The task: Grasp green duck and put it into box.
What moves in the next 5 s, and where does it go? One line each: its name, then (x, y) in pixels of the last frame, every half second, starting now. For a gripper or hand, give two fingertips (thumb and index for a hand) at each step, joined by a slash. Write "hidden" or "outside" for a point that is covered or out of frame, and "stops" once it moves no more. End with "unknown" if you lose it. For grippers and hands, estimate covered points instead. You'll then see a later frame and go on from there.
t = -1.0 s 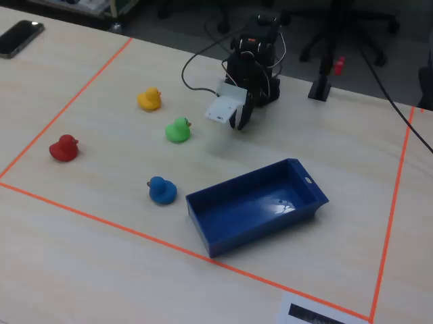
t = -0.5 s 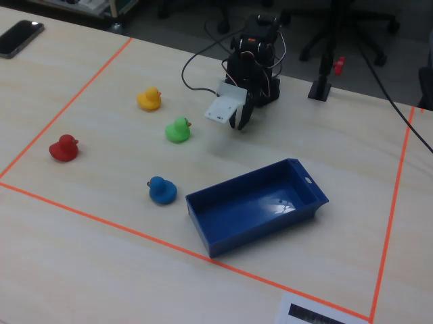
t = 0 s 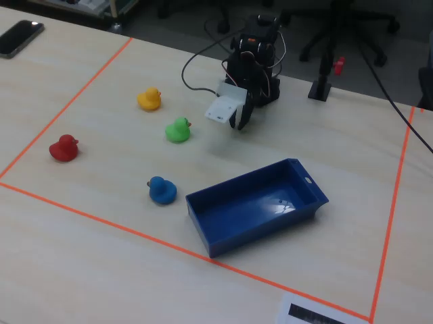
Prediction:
gripper: (235, 129)/(237, 129) (235, 129)/(237, 129) (235, 129)/(237, 129) (237, 129)/(238, 130) (241, 130)/(244, 131) (229, 127)/(229, 127) (184, 98)/(203, 112) (159, 105)/(176, 123) (174, 122)/(191, 139) (170, 126)/(187, 142) (168, 125)/(171, 127)

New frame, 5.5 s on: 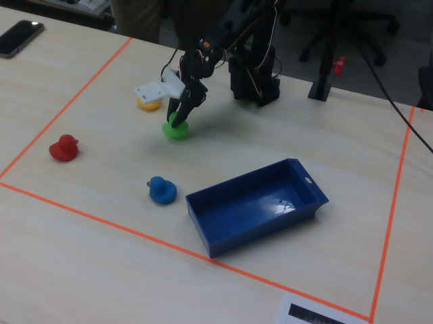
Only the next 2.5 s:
green rubber duck: (175, 127) (229, 125) (244, 174) (250, 195) (249, 206) (248, 210)
human hand: outside (106, 5)/(104, 16) (86, 39)/(73, 55) (82, 47)/(66, 65) stops
gripper: (169, 123)/(170, 125) (219, 120)/(221, 121) (237, 177)/(239, 178) (240, 187)/(255, 195) (217, 115)/(217, 115) (225, 130)/(225, 130)

